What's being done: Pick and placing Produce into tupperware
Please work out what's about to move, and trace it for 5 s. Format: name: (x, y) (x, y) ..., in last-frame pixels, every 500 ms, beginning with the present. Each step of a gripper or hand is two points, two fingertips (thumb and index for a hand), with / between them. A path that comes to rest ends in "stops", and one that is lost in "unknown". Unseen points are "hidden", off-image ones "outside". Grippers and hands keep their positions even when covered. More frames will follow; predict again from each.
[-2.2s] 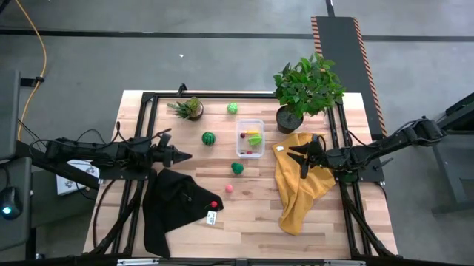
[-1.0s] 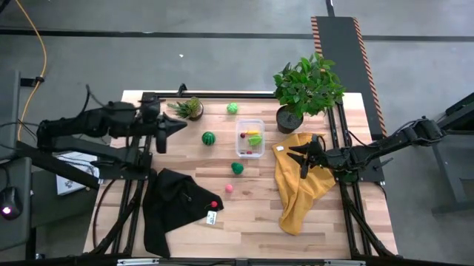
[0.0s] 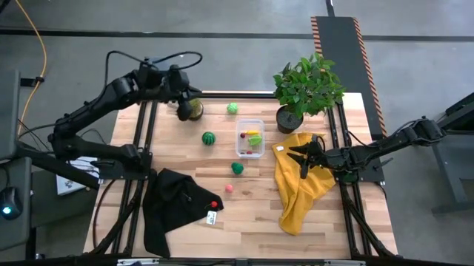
hand on the left: outside outside (153, 262)/(159, 251) outside outside outside outside outside (181, 240)/(197, 226) (192, 241)/(209, 226) (192, 238)/(208, 222)
hand on the right: outside outside outside outside outside (182, 263)/(197, 254) (180, 263)/(203, 257) outside outside (166, 263)/(175, 256) (166, 261)/(175, 251)
robot's left gripper: (201, 92)/(202, 93) (212, 91)/(214, 99) (216, 92)/(217, 100) (222, 83)/(224, 90) (228, 86)/(229, 93) (221, 88)/(225, 92) (221, 94)/(227, 96) (222, 95)/(223, 102) (229, 94)/(226, 100) (240, 96)/(236, 103) (240, 95)/(238, 102)

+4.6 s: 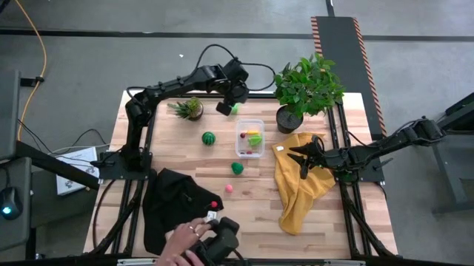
hand on the left: (194, 241)/(211, 226) (192, 237)/(208, 221) (189, 233)/(204, 215) (189, 230)/(202, 212) (190, 231)/(204, 214) stops
hand on the right: (166, 263)/(175, 256) (167, 260)/(175, 250) (167, 258)/(176, 245) (170, 255)/(179, 241) (171, 254)/(180, 240) (176, 250)/(184, 236) (177, 250)/(185, 236) (178, 249)/(187, 235) (179, 249)/(188, 235) (180, 247)/(190, 234) (182, 246)/(191, 233)
robot's left gripper: (243, 94)/(239, 100) (239, 94)/(237, 101) (238, 91)/(235, 102) (236, 89)/(233, 101) (237, 93)/(233, 106) (236, 98)/(231, 109) (234, 101)/(228, 112) (236, 99)/(230, 111) (236, 101)/(230, 112) stops

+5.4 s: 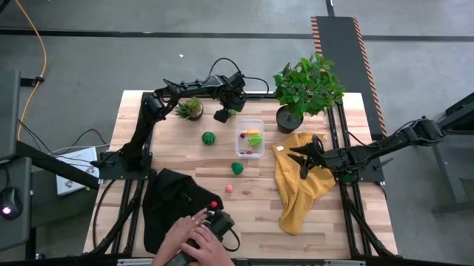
light green toy cabbage: (233, 108) (231, 109) (231, 109) (231, 109) (231, 109) (231, 109) (230, 105) (228, 100) (226, 97) (226, 102) (230, 113)
hand on the left: (193, 231)/(207, 215) (192, 231)/(206, 216) (192, 231)/(206, 216) (192, 231)/(206, 216) (192, 231)/(206, 216) (192, 231)/(206, 216) (188, 234)/(202, 217) (183, 236)/(197, 219) (178, 242)/(191, 224) (177, 258)/(185, 246) outside
hand on the right: (182, 245)/(191, 233) (181, 245)/(191, 233) (181, 245)/(191, 233) (181, 245)/(191, 233) (181, 245)/(191, 233) (181, 246)/(191, 233) (175, 251)/(182, 239) (167, 258)/(172, 246) (161, 263)/(164, 251) outside outside
robot's left gripper: (236, 105)/(230, 115) (234, 105)/(230, 113) (234, 105)/(230, 113) (234, 104)/(230, 113) (234, 104)/(230, 113) (234, 104)/(230, 113) (234, 102)/(230, 110) (233, 95)/(230, 104) (229, 90)/(227, 100) (226, 94)/(225, 105) (231, 109)/(231, 120)

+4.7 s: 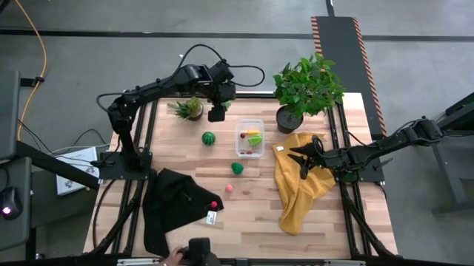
light green toy cabbage: (225, 103) (233, 118) (244, 130) (248, 135) (250, 136) (250, 136) (250, 136) (250, 136) (248, 136) stops
robot's left gripper: (227, 99)/(226, 110) (234, 114)/(234, 126) (245, 124)/(244, 136) (248, 129)/(248, 140) (250, 130)/(249, 141) (249, 134)/(248, 144) (249, 134)/(248, 144) (250, 134)/(249, 145) (252, 132)/(250, 146) (244, 133)/(242, 145) (230, 126)/(230, 136)

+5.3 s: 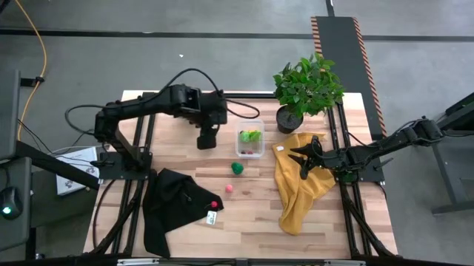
robot's left gripper: (215, 124)/(215, 132) (196, 131)/(196, 136) (185, 159)/(185, 164) (181, 179)/(179, 185) (179, 186)/(177, 191) (184, 191)/(180, 196) (189, 193)/(185, 200) (191, 195)/(187, 201) stops

